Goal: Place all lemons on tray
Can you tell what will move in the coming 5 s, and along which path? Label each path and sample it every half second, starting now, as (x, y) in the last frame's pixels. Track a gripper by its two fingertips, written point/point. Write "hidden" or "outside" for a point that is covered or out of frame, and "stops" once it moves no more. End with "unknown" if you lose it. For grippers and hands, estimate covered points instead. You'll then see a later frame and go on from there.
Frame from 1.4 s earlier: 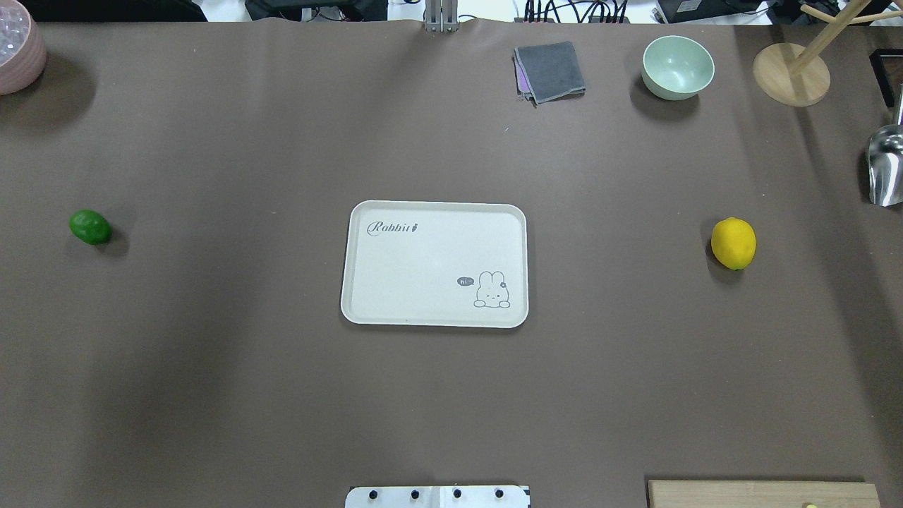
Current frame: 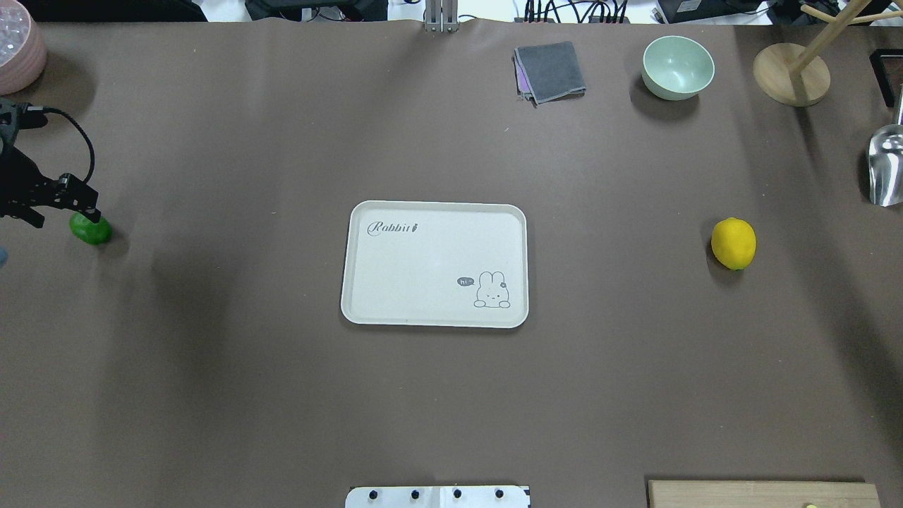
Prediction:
green lemon: (90, 227) (93, 227) (98, 227) (87, 210) (72, 189) (108, 152) (226, 169) (336, 206) (386, 231) (386, 242) (384, 245)
yellow lemon: (732, 243) (732, 243) (732, 243) (732, 243) (732, 243) (733, 244) (735, 242) (722, 225) (673, 203) (608, 193) (562, 196)
robot's left gripper: (46, 225)/(98, 220) (74, 227)/(121, 224) (86, 228)/(118, 227) (89, 221)/(118, 219) (62, 188)/(95, 184) (96, 143)/(131, 138) (212, 171)/(248, 167) (331, 209)/(365, 204) (375, 237)/(405, 232) (372, 243)/(403, 239) (335, 228)/(390, 221)
robot's right gripper: outside (872, 184)/outside (808, 184)/(861, 180) (754, 202)/(801, 195) (723, 221)/(767, 213) (711, 241)/(754, 232) (714, 254)/(750, 245) (713, 237)/(744, 230) (653, 213)/(682, 202) (580, 198)/(613, 193) (526, 202)/(562, 202)

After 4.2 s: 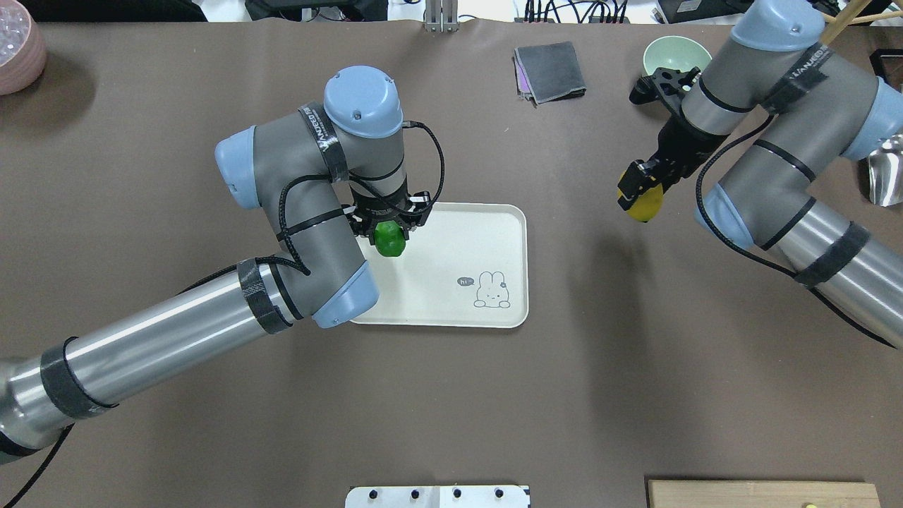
yellow lemon: (642, 196) (587, 191) (549, 201) (518, 226) (497, 252) stops
robot's left gripper: (375, 241)/(405, 236) (365, 242)/(408, 235) (287, 214)/(347, 210) (124, 182)/(187, 191) outside/(42, 185) outside outside outside outside outside outside
robot's right gripper: (625, 207)/(654, 196) (555, 195)/(590, 195) (512, 210)/(548, 210) (490, 245)/(525, 243) (479, 258)/(516, 255) (484, 230)/(531, 228) (553, 191)/(597, 192) (658, 233)/(693, 229) (750, 253)/(782, 246) (828, 246)/(868, 241) (898, 240)/outside

